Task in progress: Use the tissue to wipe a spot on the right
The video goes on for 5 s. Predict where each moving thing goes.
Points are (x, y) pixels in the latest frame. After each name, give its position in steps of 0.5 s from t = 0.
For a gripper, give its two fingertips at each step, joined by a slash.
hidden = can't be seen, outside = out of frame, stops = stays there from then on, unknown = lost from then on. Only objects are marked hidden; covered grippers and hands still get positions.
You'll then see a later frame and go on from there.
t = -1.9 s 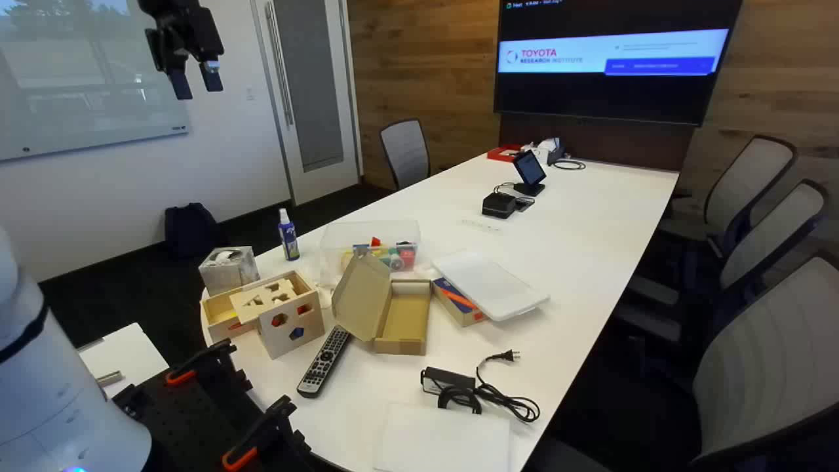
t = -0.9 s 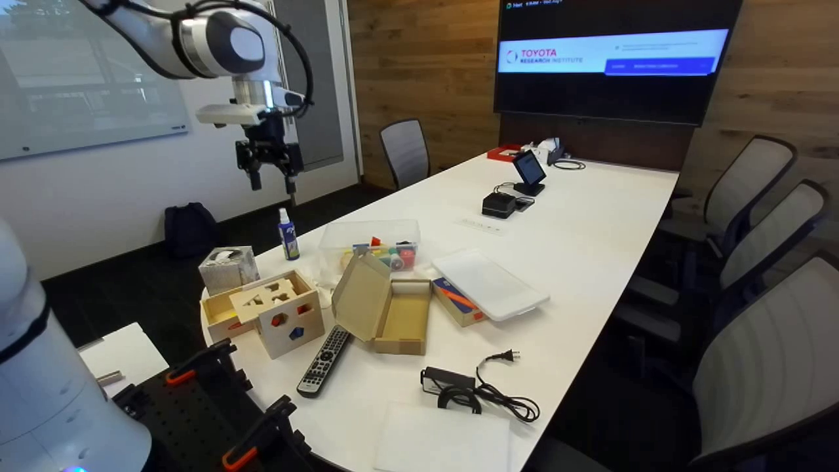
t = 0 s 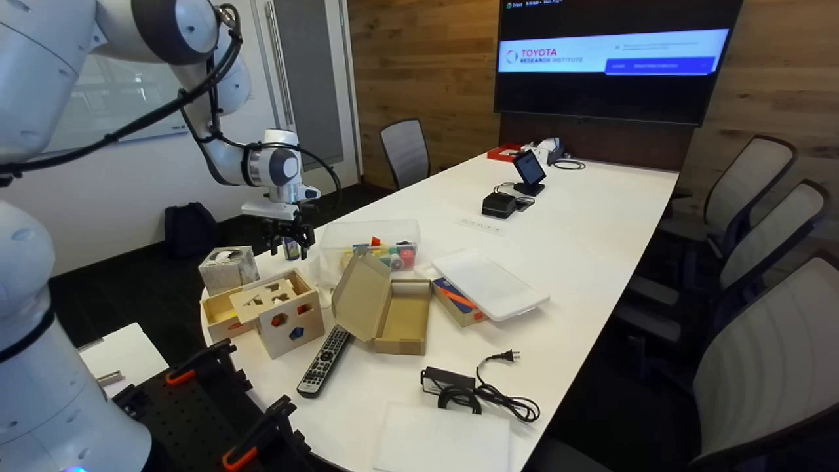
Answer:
white tissue: (319, 288) (319, 288) (319, 288) (319, 288) (319, 288) (314, 285) (298, 271) (285, 258) (286, 287) (322, 336) (334, 371)
gripper: (303, 257)/(276, 253) (312, 275)/(286, 271) (315, 288)/(290, 283) (321, 294)/(298, 291) (316, 291)/(307, 290) (309, 291)/(307, 290) (300, 272)/(297, 272) (292, 257)/(289, 256) (291, 292)/(289, 291) (324, 345)/(323, 342) (336, 379)/(336, 376)

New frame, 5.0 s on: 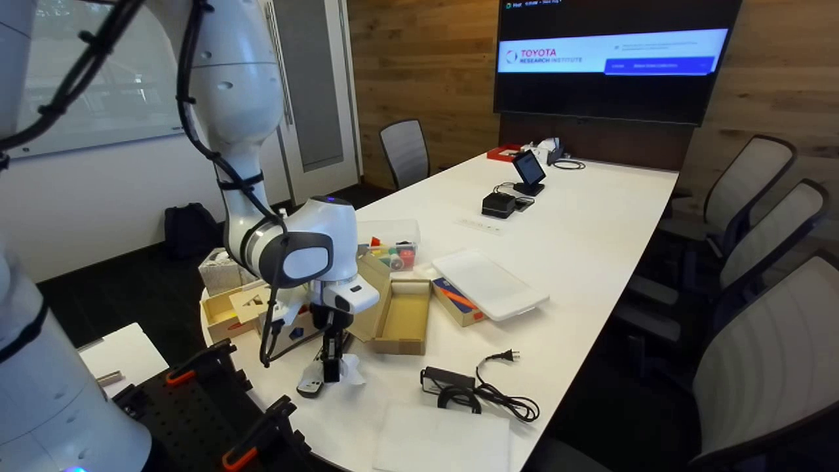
white tissue: (334, 371) (333, 393) (337, 400) (355, 394) (376, 378) (364, 389) (359, 394) (365, 388) (372, 382) (369, 382) (356, 390)
gripper: (336, 379)/(336, 376) (331, 402)/(331, 399) (335, 414)/(336, 411) (357, 407)/(358, 404) (377, 391)/(378, 388) (366, 392)/(367, 389) (344, 418)/(344, 415) (346, 429)/(347, 426) (364, 405)/(365, 402) (371, 385)/(371, 382) (354, 389)/(355, 386)

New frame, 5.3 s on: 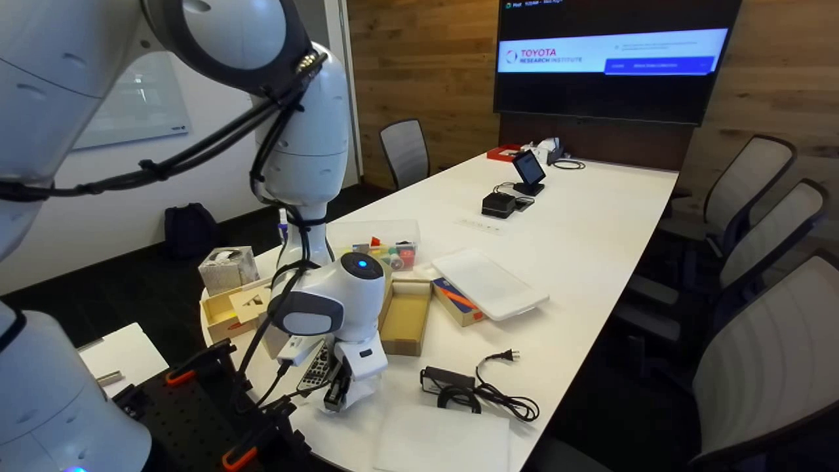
white tissue: (347, 395) (353, 396) (359, 397) (355, 392) (352, 387) (346, 387) (339, 402) (351, 390) (355, 360) (359, 330) (362, 280)
gripper: (341, 403)/(342, 400) (335, 422)/(337, 419) (353, 406)/(355, 403) (373, 383)/(374, 380) (366, 380)/(367, 377) (334, 395)/(335, 392) (325, 417)/(327, 415) (342, 403)/(344, 401) (351, 393)/(352, 390) (355, 357)/(356, 354) (372, 284)/(372, 283)

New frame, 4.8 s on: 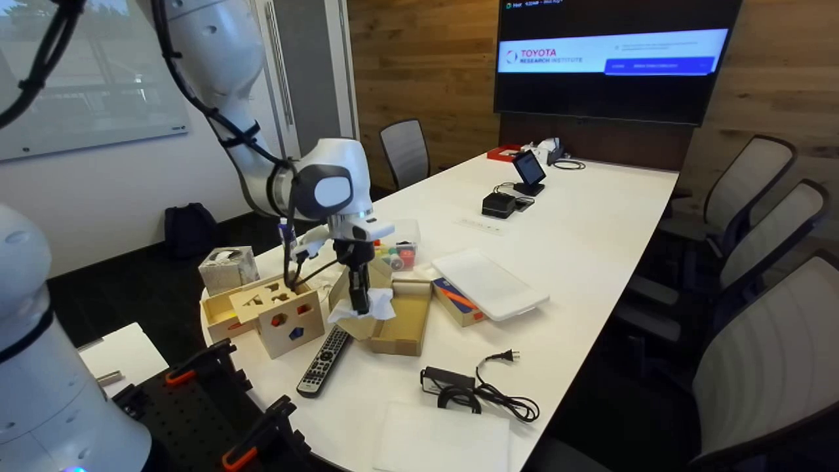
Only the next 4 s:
white tissue: (362, 307) (361, 245) (351, 239) (334, 255) (316, 271) (315, 278) stops
gripper: (365, 316)/(365, 314) (371, 244)/(369, 243) (357, 237)/(355, 237) (339, 251)/(337, 250) (315, 269)/(313, 268) (301, 281)/(291, 279) (314, 268)/(288, 262) (336, 241)/(307, 236) (351, 230)/(320, 226)

